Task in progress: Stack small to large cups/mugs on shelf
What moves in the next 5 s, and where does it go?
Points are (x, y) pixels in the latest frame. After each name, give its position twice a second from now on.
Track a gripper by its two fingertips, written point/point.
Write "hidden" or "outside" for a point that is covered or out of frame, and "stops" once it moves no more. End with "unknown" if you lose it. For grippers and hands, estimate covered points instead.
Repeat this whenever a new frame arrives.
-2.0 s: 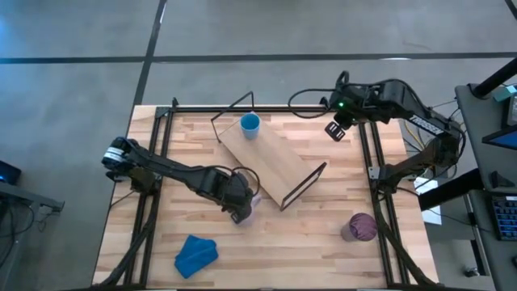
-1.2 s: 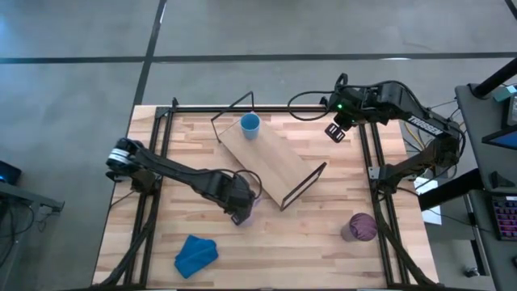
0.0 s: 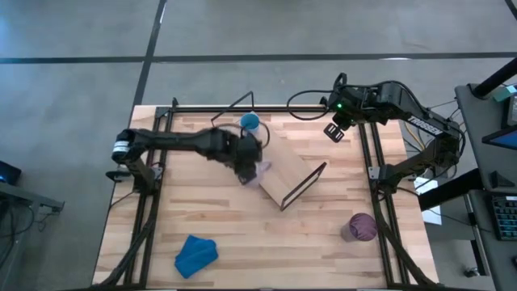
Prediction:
lavender mug: (254, 173) (261, 163) (267, 154) stops
robot's left gripper: (242, 161)/(242, 161) (251, 137)/(251, 137) (256, 141)/(256, 142) (258, 143)/(259, 145) (264, 141)/(265, 142) (264, 141)/(265, 142) (267, 140)/(267, 142) (266, 139)/(268, 142) (261, 140)/(264, 143) (263, 132)/(266, 136) (262, 133)/(264, 136)
robot's right gripper: (336, 117)/(339, 115) (335, 117)/(337, 114) (332, 115)/(335, 113) (332, 115)/(334, 113) (332, 115)/(334, 112) (332, 115)/(334, 113) (332, 115)/(334, 113) (332, 115)/(334, 113) (336, 142)/(338, 140) (359, 181)/(360, 180) (373, 203)/(374, 201)

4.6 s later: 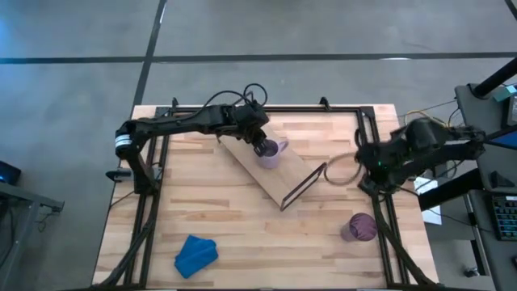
tall translucent purple cup: (359, 228) (359, 228) (359, 228) (360, 227) (360, 227) (345, 208) (329, 159) (318, 150) (307, 150) (304, 154) (303, 160)
robot's left gripper: (262, 132)/(265, 136) (262, 133)/(264, 137) (262, 134)/(264, 137) (262, 134)/(264, 137) (262, 134)/(265, 137) (262, 134)/(265, 137) (263, 133)/(266, 137) (264, 130)/(267, 133) (253, 117)/(256, 121) (244, 120)/(247, 123) (239, 120)/(242, 123)
robot's right gripper: (363, 189)/(365, 187) (372, 205)/(374, 202) (372, 211)/(373, 208) (370, 216)/(371, 213) (367, 217)/(368, 214) (363, 212)/(363, 212) (352, 142)/(352, 142) (342, 138)/(342, 138) (318, 137)/(318, 137) (304, 137)/(304, 137) (306, 144)/(306, 144)

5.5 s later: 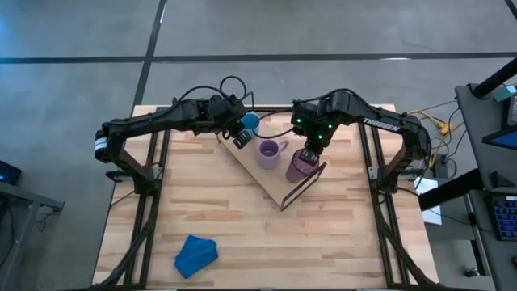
tall translucent purple cup: (302, 166) (300, 168) (296, 169) (293, 167) (292, 168) (290, 168) stops
robot's left gripper: (240, 120)/(243, 123) (240, 119)/(243, 123) (243, 117)/(246, 121) (244, 117)/(247, 120) (244, 117)/(247, 120) (244, 117)/(247, 120) (244, 117)/(247, 120) (244, 117)/(247, 121) (235, 122)/(237, 126) (215, 142)/(215, 147) (211, 137)/(211, 142)
robot's right gripper: (311, 152)/(311, 152) (309, 156)/(309, 156) (305, 155)/(305, 155) (301, 155)/(301, 155) (298, 157)/(298, 157) (298, 157)/(298, 156) (297, 159)/(298, 156) (300, 154)/(301, 151) (317, 142)/(317, 139) (348, 126)/(348, 123) (350, 133)/(350, 130)

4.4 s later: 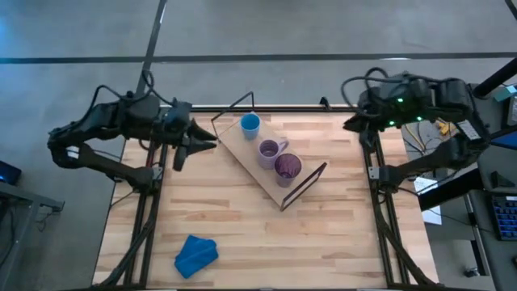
robot's left gripper: (218, 139)/(218, 144) (213, 139)/(212, 144) (217, 146)/(216, 152) (208, 152)/(207, 157) (198, 162)/(196, 166) (198, 166)/(197, 171) (202, 170)/(201, 174) (205, 173)/(205, 177) stops
robot's right gripper: (343, 129)/(344, 126) (355, 133)/(355, 130) (340, 151)/(340, 148) (346, 154)/(345, 150) (340, 160)/(340, 157) (341, 158)/(341, 156) (339, 162)/(339, 160) stops

